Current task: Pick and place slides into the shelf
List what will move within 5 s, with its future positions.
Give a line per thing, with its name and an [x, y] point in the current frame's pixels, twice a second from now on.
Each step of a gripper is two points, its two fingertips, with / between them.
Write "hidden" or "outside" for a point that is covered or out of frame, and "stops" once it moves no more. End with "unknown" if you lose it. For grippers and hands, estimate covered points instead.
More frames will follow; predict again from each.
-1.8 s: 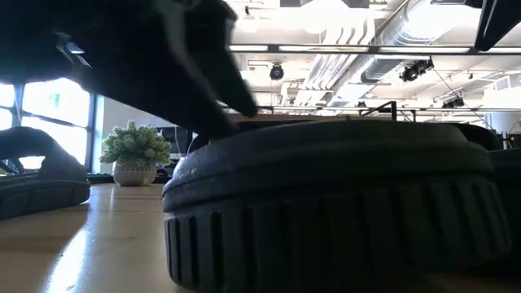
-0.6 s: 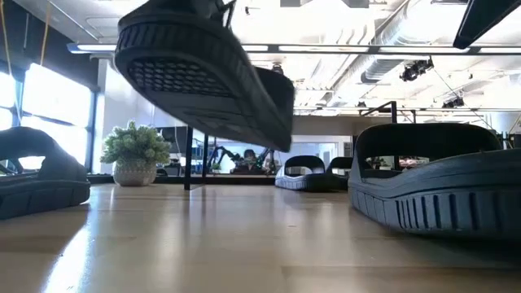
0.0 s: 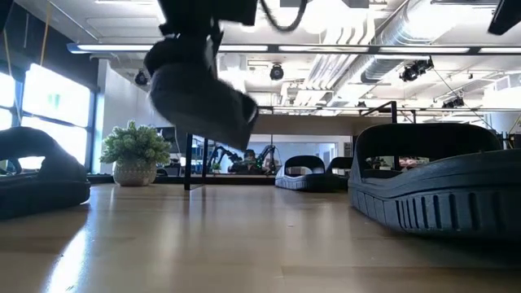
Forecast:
black slide sandal: [204, 107] [215, 165] [223, 170] [231, 175] [224, 177] [217, 176] stops
robot's left gripper: [216, 85]/[216, 85] [221, 139]/[221, 140] [234, 148]/[234, 148] [228, 163]/[228, 163] [217, 165]/[215, 169] [210, 155]/[206, 164] [210, 144]/[204, 157] [204, 108]/[198, 113] [182, 87]/[176, 83] [193, 164]/[192, 164] [141, 153]/[141, 153]
robot's right gripper: [509, 24]/[503, 32] outside outside outside [518, 16]/[516, 19] [498, 14]/[494, 21] [497, 15]/[493, 23] [512, 10]/[507, 19] outside outside [515, 111]/[508, 117]

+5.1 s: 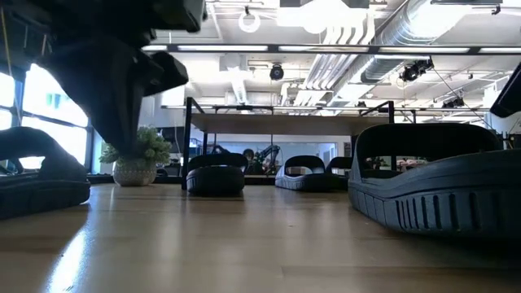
black slide sandal: [449, 184] [448, 182] [411, 178] [368, 172] [326, 165] [313, 164] [303, 164] [303, 167] [303, 171] stops
robot's left gripper: [131, 140]/[130, 140] [128, 129]/[128, 129] [133, 129]/[133, 129] [114, 138]/[114, 138] [115, 138]/[115, 138] [114, 139]/[114, 139] [116, 139]/[115, 139] [123, 136]/[123, 136] [121, 136]/[121, 136] [122, 135]/[122, 135] [123, 130]/[122, 130]
robot's right gripper: [509, 113]/[501, 120] [474, 164]/[485, 161] [424, 163]/[428, 162] [369, 150]/[370, 150] [321, 159]/[321, 159] [311, 158]/[311, 158] [308, 159]/[308, 159] [302, 161]/[303, 161] [294, 163]/[309, 162] [315, 110]/[330, 109] [370, 72]/[370, 72]

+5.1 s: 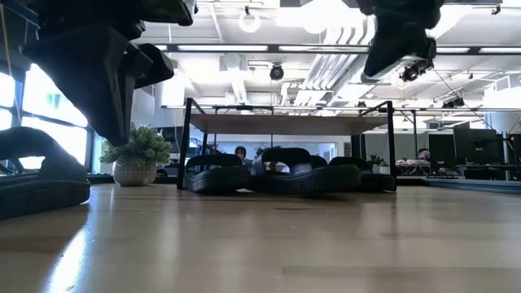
black slide sandal: [304, 173] [304, 173] [300, 174] [296, 174] [294, 175] [293, 175] [285, 175] [276, 175] [268, 175] [264, 175] [263, 175]
robot's left gripper: [120, 130]/[119, 130] [118, 128]/[117, 128] [122, 126]/[122, 125] [128, 122]/[128, 121] [168, 96]/[168, 96] [325, 121]/[325, 121] [336, 159]/[336, 159] [307, 176]/[307, 176] [293, 180]/[293, 180] [296, 176]/[296, 176] [293, 175]/[293, 175]
robot's right gripper: [367, 74]/[367, 74] [384, 155]/[384, 155] [356, 175]/[356, 175] [341, 174]/[341, 174] [323, 163]/[323, 163] [368, 173]/[368, 173] [340, 187]/[340, 187] [313, 179]/[313, 179] [347, 129]/[347, 129] [385, 105]/[385, 105] [388, 110]/[388, 110]

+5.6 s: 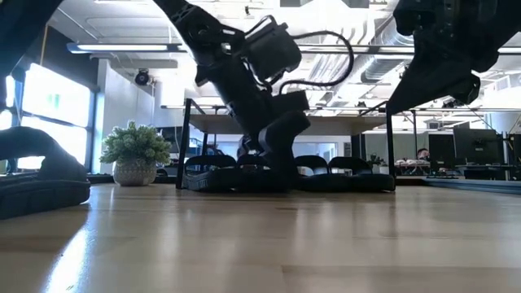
robot's left gripper: [300, 174]/[301, 174] [298, 126]/[301, 125] [221, 122]/[221, 124] [224, 140]/[226, 142] [233, 143]/[236, 146] [228, 159]/[234, 169] [225, 178]/[229, 192] [231, 183]/[237, 194] [227, 188]/[229, 194] [216, 190]/[216, 193] [218, 181]/[222, 193]
robot's right gripper: [388, 111]/[388, 111] [389, 112]/[389, 112] [392, 111]/[392, 111] [393, 113]/[393, 113] [400, 119]/[400, 119] [416, 130]/[416, 130] [420, 132]/[421, 132] [423, 136]/[423, 136] [423, 136]/[423, 136] [423, 136]/[423, 136] [430, 138]/[430, 138]

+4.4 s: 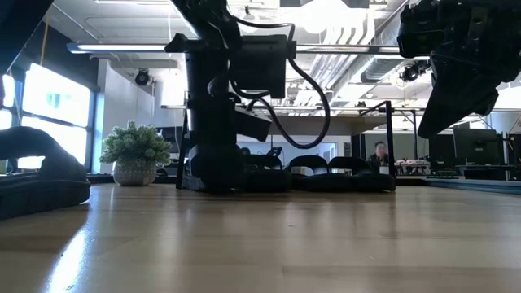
robot's left gripper: [216, 191]/[216, 192] [218, 182]/[221, 193] [222, 172]/[224, 182] [228, 165]/[231, 178] [222, 173]/[226, 188] [218, 176]/[224, 190] [221, 182]/[222, 187] [215, 179]/[215, 183] [214, 174]/[213, 178] [211, 176]/[210, 180] [205, 180]/[203, 185]
robot's right gripper: [423, 136]/[423, 136] [427, 137]/[427, 137] [429, 141]/[429, 141] [428, 145]/[428, 145] [429, 146]/[429, 146] [426, 146]/[426, 146] [416, 144]/[416, 144] [405, 139]/[405, 139] [401, 137]/[401, 137] [397, 134]/[397, 134] [396, 134]/[396, 134]

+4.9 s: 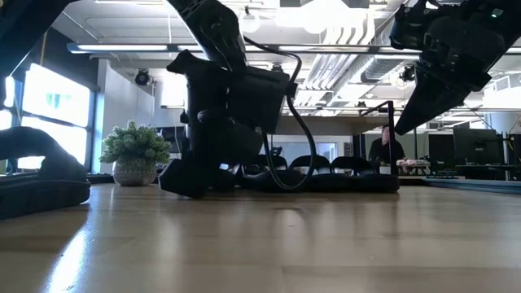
robot's left gripper: [207, 180]/[205, 183] [204, 179]/[197, 191] [194, 169]/[184, 189] [203, 152]/[199, 172] [236, 101]/[234, 98] [232, 61]/[234, 56] [216, 30]/[216, 28] [191, 30]/[191, 29] [187, 8]/[187, 7] [188, 9]/[187, 8] [197, 36]/[197, 35]
robot's right gripper: [396, 134]/[396, 134] [394, 132]/[394, 132] [390, 130]/[390, 130] [390, 129]/[390, 129] [385, 133]/[385, 133] [344, 143]/[344, 143] [289, 167]/[289, 167] [272, 174]/[272, 174] [267, 175]/[267, 175] [262, 171]/[262, 171] [250, 142]/[250, 142]

